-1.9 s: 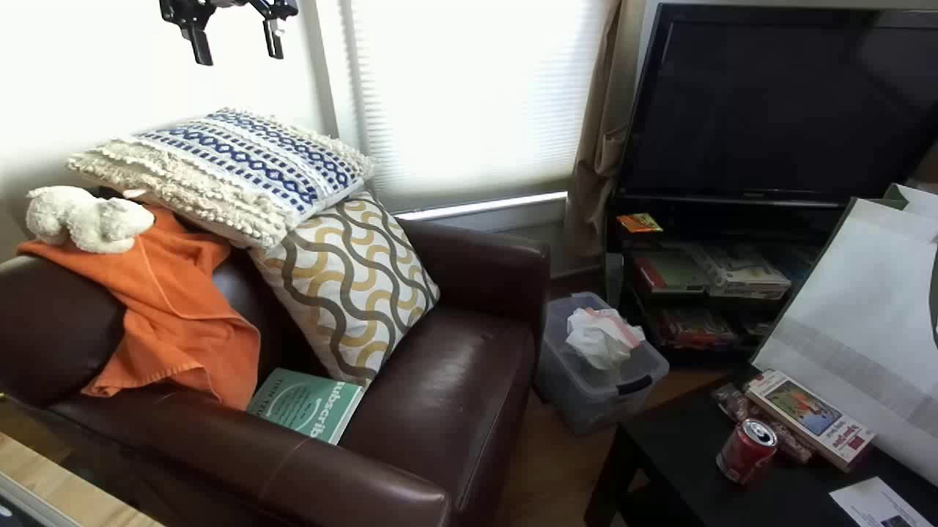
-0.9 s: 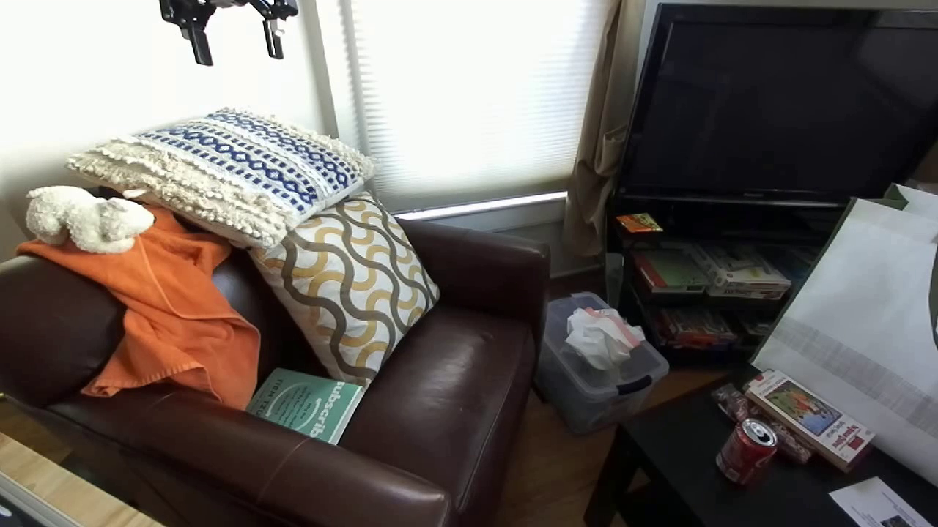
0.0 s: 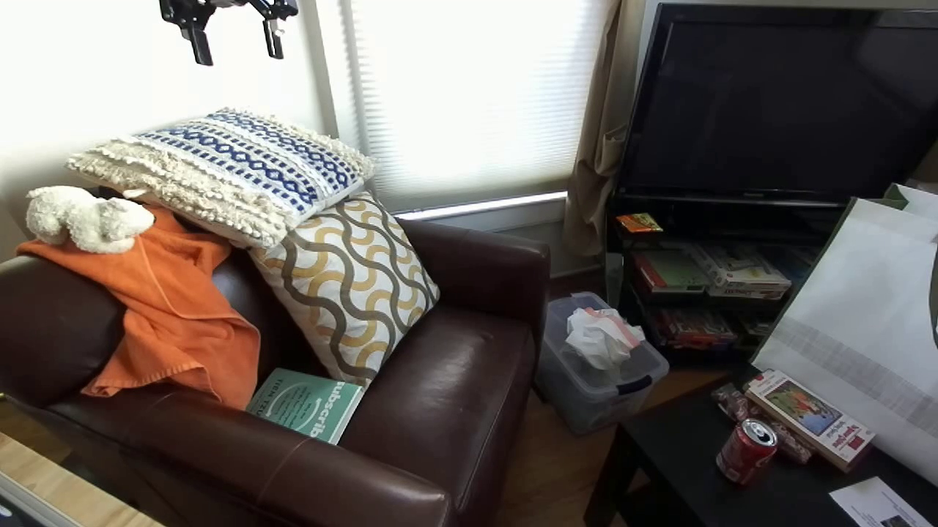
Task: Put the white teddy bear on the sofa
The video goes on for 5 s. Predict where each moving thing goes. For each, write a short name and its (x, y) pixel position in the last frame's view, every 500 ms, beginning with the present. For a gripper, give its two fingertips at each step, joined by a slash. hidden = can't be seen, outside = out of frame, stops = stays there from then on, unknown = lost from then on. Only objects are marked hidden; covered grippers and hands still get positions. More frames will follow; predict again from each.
gripper: (277, 58)/(211, 66) (272, 60)/(207, 69) (254, 73)/(192, 84) (240, 73)/(177, 88) (200, 102)/(137, 108) (138, 142)/(66, 144) (134, 146)/(61, 148) (109, 140)/(44, 153) (81, 157)/(21, 171) (89, 181)/(32, 193) (92, 195)/(38, 206)

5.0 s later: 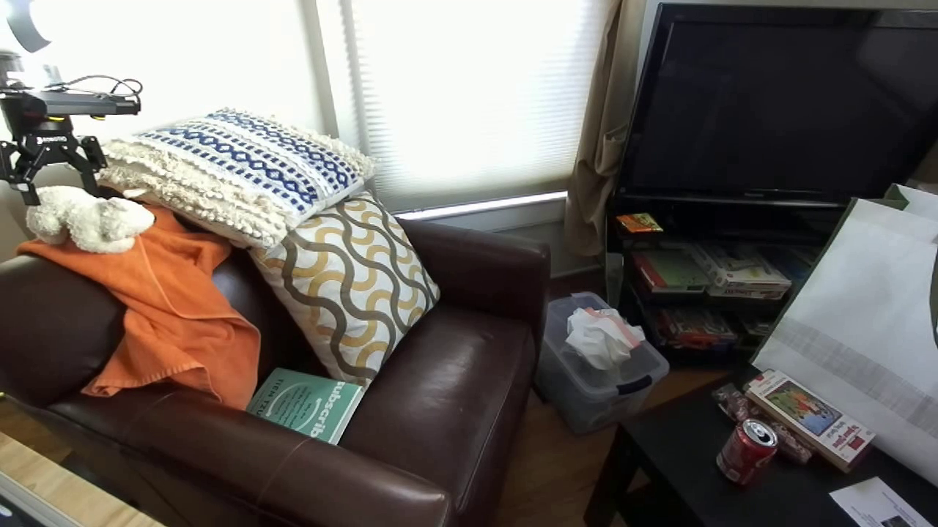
white teddy bear: (88, 220) (88, 218) (86, 211) (82, 196) (90, 201) (158, 199) (261, 195) (308, 189) (307, 188) (329, 196) (358, 205)
gripper: (92, 195)/(38, 206) (92, 208)/(54, 215) (79, 205)/(67, 207) (69, 174)/(57, 176) (88, 185)/(75, 186) (151, 179)/(139, 180) (258, 173)/(247, 172) (312, 167)/(303, 164) (308, 166)/(299, 164) (320, 170)/(312, 167) (366, 187)/(361, 182)

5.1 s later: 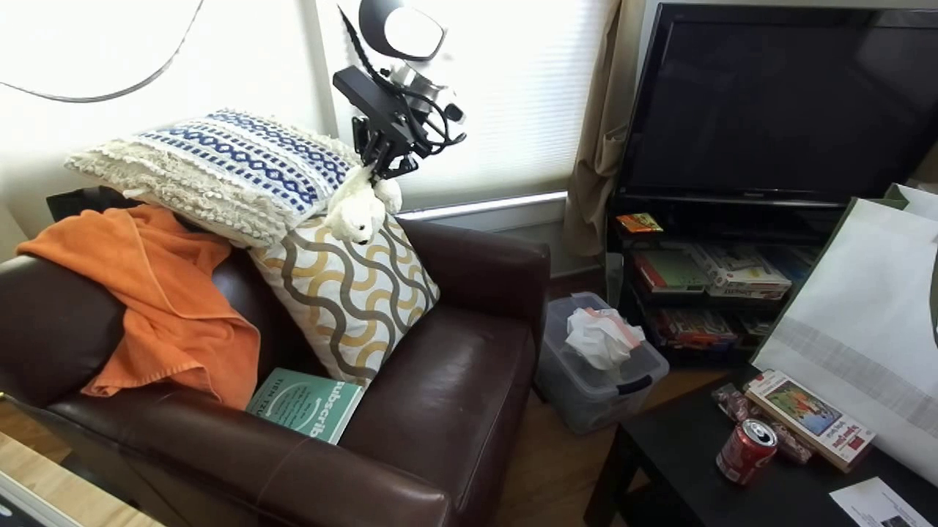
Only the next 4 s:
white teddy bear: (362, 206) (376, 214) (394, 256) (408, 299) (410, 309) (408, 324) (405, 338) (403, 349) (418, 360)
gripper: (368, 189)/(363, 184) (374, 191)/(369, 186) (412, 242)/(408, 238) (417, 287)/(413, 284) (418, 297)/(414, 294) (418, 315)/(414, 311) (415, 326)/(411, 323) (414, 336)/(403, 328) (425, 294)/(400, 279)

